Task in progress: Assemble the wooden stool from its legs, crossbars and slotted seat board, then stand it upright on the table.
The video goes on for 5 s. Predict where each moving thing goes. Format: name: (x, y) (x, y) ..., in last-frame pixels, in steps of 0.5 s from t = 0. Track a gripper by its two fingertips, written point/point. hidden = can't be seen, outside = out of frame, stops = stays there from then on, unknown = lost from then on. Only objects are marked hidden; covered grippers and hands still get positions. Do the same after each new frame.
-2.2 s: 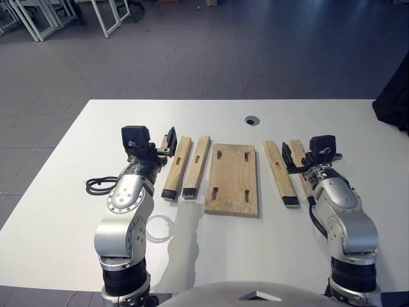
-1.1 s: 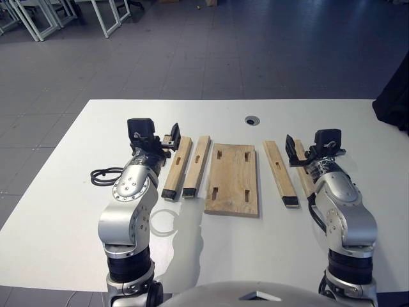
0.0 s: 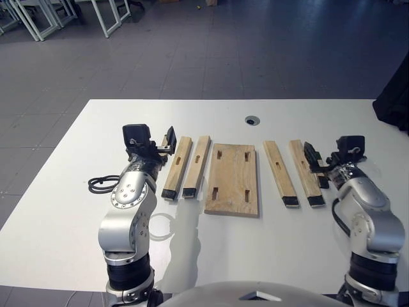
short wooden crossbar: (320, 169) (320, 169) (320, 169) (315, 169) (310, 168) (310, 122) (233, 117) (216, 130) (207, 129) (173, 129) (165, 139)
left gripper: (139, 127)/(172, 126) (135, 132)/(168, 131) (135, 132)/(168, 131) (136, 130)/(169, 130) (137, 129)/(170, 129) (179, 119)/(203, 118) (211, 103)/(220, 101) (207, 108)/(216, 103) (197, 111)/(203, 108) (162, 112)/(170, 111) (157, 119)/(166, 122)
right gripper: (305, 142)/(339, 140) (326, 181)/(352, 177) (321, 191)/(337, 187) (316, 185)/(329, 182) (312, 180)/(321, 177) (311, 138)/(322, 134) (241, 138)/(251, 130) (225, 150)/(236, 141) (225, 152)/(238, 142) (228, 164)/(246, 150) (228, 178)/(250, 162)

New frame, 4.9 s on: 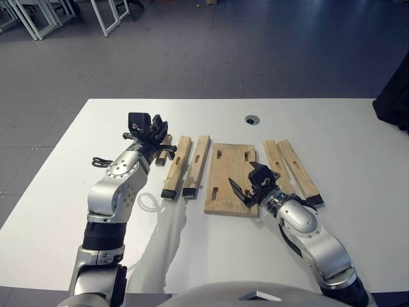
short wooden crossbar: (164, 139) (166, 140) (168, 142) (169, 143) (169, 145) (169, 151) (167, 158) (166, 158) (166, 160) (167, 166) (162, 159)
long wooden leg: (177, 168) (177, 166) (177, 165) (177, 165) (176, 166) (175, 172) (174, 181) (174, 181) (174, 184) (174, 190) (171, 182)
left gripper: (157, 119)/(166, 122) (158, 121)/(167, 123) (159, 123)/(168, 125) (161, 125)/(169, 127) (162, 128)/(170, 129) (161, 135)/(169, 136) (158, 141)/(169, 142) (145, 107)/(167, 108) (131, 71)/(165, 71) (134, 107)/(170, 108) (153, 191)/(179, 192)
right gripper: (228, 178)/(250, 162) (228, 178)/(249, 162) (228, 179)/(248, 163) (228, 179)/(248, 163) (228, 180)/(248, 163) (228, 179)/(248, 162) (229, 177)/(249, 160) (229, 176)/(250, 160) (229, 177)/(250, 161) (231, 178)/(252, 163) (241, 170)/(264, 157)

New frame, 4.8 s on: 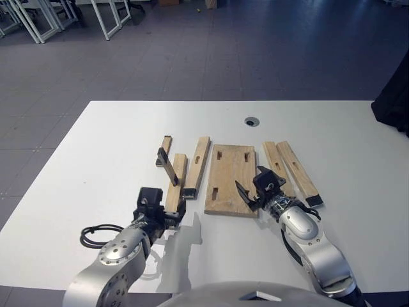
slotted wooden seat board: (233, 178) (233, 178) (233, 178) (233, 178) (233, 178) (233, 178) (233, 178) (226, 189) (222, 201) stops
short wooden crossbar: (168, 166) (153, 148) (173, 98) (202, 59) (210, 72) (240, 70) (271, 58) (268, 81) (250, 122) (243, 138) (243, 141)
long wooden leg: (176, 190) (164, 171) (203, 119) (250, 82) (257, 101) (279, 97) (299, 82) (295, 98) (278, 134) (271, 149) (271, 151)
left gripper: (153, 196)/(184, 198) (152, 183)/(171, 184) (187, 149)/(199, 149) (224, 127)/(235, 127) (225, 141)/(239, 143) (209, 153)/(226, 162) (206, 175)/(220, 187) (202, 196)/(211, 210) (194, 203)/(201, 219) (193, 203)/(199, 217) (192, 200)/(198, 214)
right gripper: (235, 180)/(257, 166) (250, 155)/(274, 143) (247, 113)/(265, 107) (237, 89)/(245, 89) (235, 110)/(235, 113) (255, 105)/(255, 110) (274, 87)/(278, 88) (271, 106)/(277, 106) (259, 144)/(265, 141) (254, 161)/(261, 154) (252, 167)/(261, 158)

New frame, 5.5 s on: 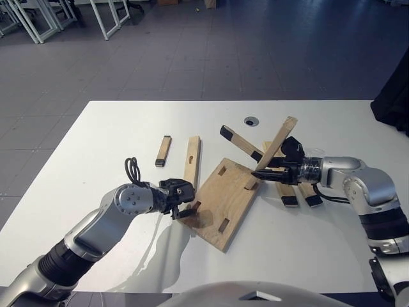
slotted wooden seat board: (222, 202) (224, 207) (226, 207) (229, 207) stops
short wooden crossbar: (242, 143) (230, 145) (228, 145) (223, 145) (218, 146) (217, 146) stops
long wooden leg: (271, 153) (261, 147) (259, 146) (253, 143) (248, 140) (247, 139) stops
long wooden leg: (299, 173) (299, 173) (299, 173) (302, 167) (305, 161) (287, 70) (215, 102) (184, 116) (175, 133) (168, 153) (172, 153)
left gripper: (191, 198)/(197, 210) (194, 190)/(204, 211) (174, 208)/(186, 228) (181, 189)/(195, 208) (188, 169)/(203, 188) (202, 129)/(215, 130) (213, 118)/(226, 117) (201, 114)/(213, 113) (193, 130)/(203, 134) (187, 150)/(194, 161) (189, 152)/(195, 163)
right gripper: (251, 173)/(260, 162) (270, 184)/(281, 162) (298, 167)/(326, 155) (302, 172)/(323, 163) (305, 176)/(321, 171) (298, 121)/(315, 113) (251, 155)/(263, 139) (247, 158)/(247, 141) (247, 191)/(250, 168) (245, 235)/(255, 203) (243, 233)/(253, 201)

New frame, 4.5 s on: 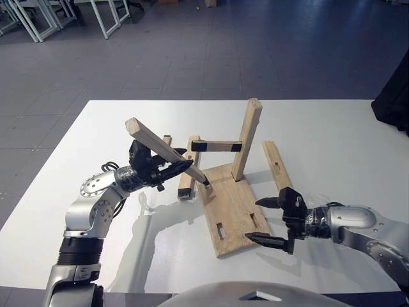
short wooden crossbar: (217, 146) (215, 147) (212, 148) (210, 149) (210, 149) (210, 149) (213, 149) (218, 151) (222, 152) (222, 152) (226, 151)
long wooden leg: (247, 139) (244, 140) (242, 141) (240, 142) (240, 142) (241, 143) (244, 143) (248, 142) (252, 142) (252, 142) (256, 141)
long wooden leg: (168, 153) (172, 153) (176, 153) (180, 153) (179, 153) (180, 153) (183, 152) (188, 150) (192, 149) (192, 149) (195, 147)
left gripper: (187, 150)/(194, 161) (189, 152)/(195, 163) (191, 154)/(197, 165) (193, 155)/(199, 167) (193, 155)/(198, 167) (194, 155)/(199, 167) (196, 155)/(202, 167) (199, 154)/(206, 166) (202, 153)/(210, 165) stops
right gripper: (245, 235)/(255, 203) (243, 233)/(253, 201) (241, 231)/(251, 199) (239, 230)/(249, 198) (220, 166)/(230, 153) (209, 131)/(218, 128) (213, 140)/(222, 136) (223, 151)/(232, 146) (234, 159)/(242, 153) (245, 158)/(253, 152) (250, 175)/(256, 168)

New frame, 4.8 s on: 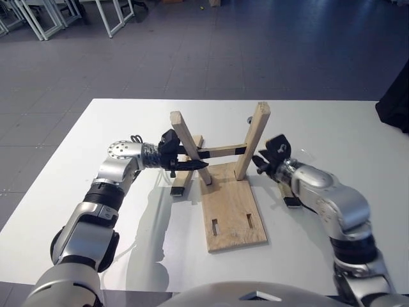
slotted wooden seat board: (231, 205) (238, 204) (240, 204) (240, 204) (240, 205) (241, 207) stops
short wooden crossbar: (222, 152) (231, 150) (235, 149) stops
short wooden crossbar: hidden (164, 150) (164, 150) (164, 150) (164, 150) (164, 150) (164, 150) (164, 150) (161, 152) (155, 155) (160, 13)
long wooden leg: (252, 141) (262, 141) (266, 141) stops
long wooden leg: (191, 148) (201, 145) (205, 144) (204, 143) (205, 144) stops
left gripper: (202, 153)/(209, 164) (209, 153)/(215, 168) (187, 68)/(200, 84) (180, 19)/(204, 22) outside outside outside (141, 161)/(162, 163) (152, 162)/(163, 162) (148, 168)/(159, 168) (148, 33)/(173, 35)
right gripper: (252, 157)/(259, 151) (246, 203)/(252, 195) (240, 220)/(245, 212) (237, 219)/(242, 212) (237, 213)/(242, 205) (237, 202)/(243, 195) (233, 191)/(241, 183) (227, 184)/(237, 174) (225, 183)/(235, 173) (222, 179)/(235, 169) (210, 44)/(218, 56)

